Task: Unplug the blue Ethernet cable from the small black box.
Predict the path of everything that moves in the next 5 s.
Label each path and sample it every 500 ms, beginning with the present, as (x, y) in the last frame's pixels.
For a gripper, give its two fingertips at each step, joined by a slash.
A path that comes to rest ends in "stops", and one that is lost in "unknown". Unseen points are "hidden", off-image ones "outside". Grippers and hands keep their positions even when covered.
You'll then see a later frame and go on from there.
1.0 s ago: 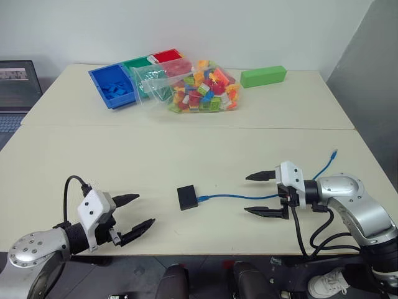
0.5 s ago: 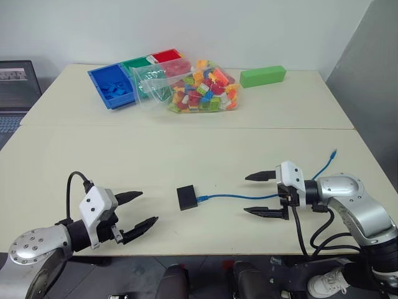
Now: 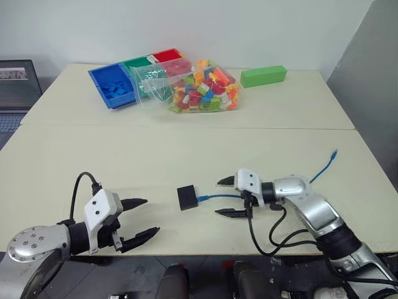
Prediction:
small black box: (187, 197) (187, 197) (182, 190) (175, 180) (169, 172) (170, 169) (170, 169) (177, 177) (177, 174) stops
blue Ethernet cable: (271, 185) (271, 185) (267, 181) (262, 176) (258, 172) (258, 171) (259, 171) (263, 179) (262, 176) stops
left gripper: (148, 201)/(160, 227) (148, 202)/(160, 230) (157, 191)/(167, 213) (168, 177)/(175, 192) (175, 169)/(180, 180) (176, 171)/(180, 176) (176, 171)/(180, 176) (183, 179)/(185, 185) (183, 176)/(185, 183) stops
right gripper: (216, 183)/(215, 211) (205, 184)/(204, 207) (200, 181)/(200, 196) (195, 174)/(196, 183) (191, 169)/(192, 174) (192, 166)/(193, 173) (192, 166)/(192, 173) (203, 171)/(203, 191) (199, 170)/(196, 184) (194, 172)/(191, 184) (193, 172)/(191, 183)

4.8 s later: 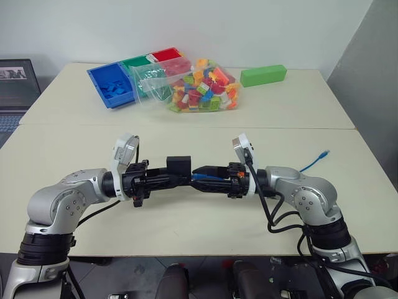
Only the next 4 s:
small black box: (179, 171) (177, 172) (175, 173) (170, 171) (164, 163) (149, 150) (130, 147) (131, 154) (131, 156)
blue Ethernet cable: (262, 175) (263, 175) (264, 176) (271, 167) (281, 159) (286, 159) stops
left gripper: (185, 173)/(187, 180) (183, 174)/(185, 181) (182, 175)/(184, 182) (177, 173)/(179, 179) (171, 164)/(174, 171) (152, 150)/(157, 156) (128, 145)/(138, 150) (122, 152)/(144, 156) (118, 165)/(141, 177)
right gripper: (192, 171)/(189, 183) (195, 174)/(193, 182) (197, 177)/(196, 182) (222, 152)/(221, 154) (249, 123)/(244, 127) (231, 133)/(221, 145) (195, 156)/(189, 175) (195, 158)/(190, 176) (219, 154)/(214, 172)

